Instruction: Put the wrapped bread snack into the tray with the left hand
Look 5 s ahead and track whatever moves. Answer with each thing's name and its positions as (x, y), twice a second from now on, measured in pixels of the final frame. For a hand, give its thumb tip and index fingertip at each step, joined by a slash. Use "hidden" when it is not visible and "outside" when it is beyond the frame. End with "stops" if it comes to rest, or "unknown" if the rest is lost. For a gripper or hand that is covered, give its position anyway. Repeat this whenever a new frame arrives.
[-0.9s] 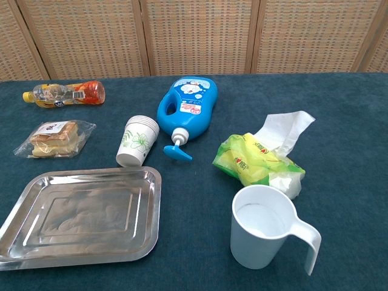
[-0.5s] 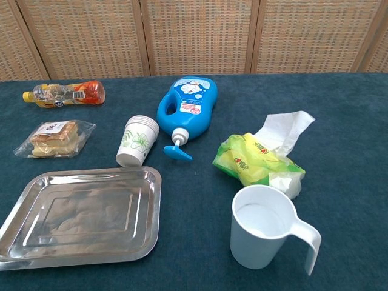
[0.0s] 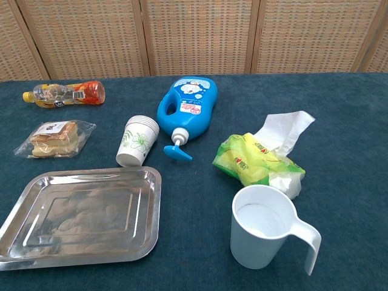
five-fingered robot hand: outside outside outside (3, 135)/(17, 90) (21, 142)/(45, 101) (53, 146)/(79, 108) (59, 152)/(86, 111) (57, 150)/(82, 115) (54, 145)/(75, 121) (52, 146)/(72, 123) (50, 150)/(69, 125)

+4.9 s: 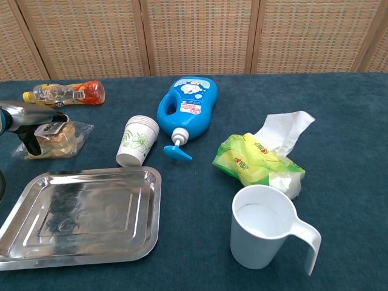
wrapped bread snack: (53, 141) (53, 141) (59, 137) (68, 133) (79, 127) (84, 132) (70, 151) (68, 173) (78, 209) (79, 221) (79, 222)
five-fingered robot hand: (50, 150)/(69, 125) (50, 152)/(71, 127) (56, 145)/(74, 123) (65, 140)/(82, 119) (75, 134)/(95, 112) (79, 140)/(103, 115) (62, 163)/(94, 131) (59, 186)/(92, 151) (49, 205)/(93, 146) (31, 213)/(84, 137) (5, 176)/(45, 102)

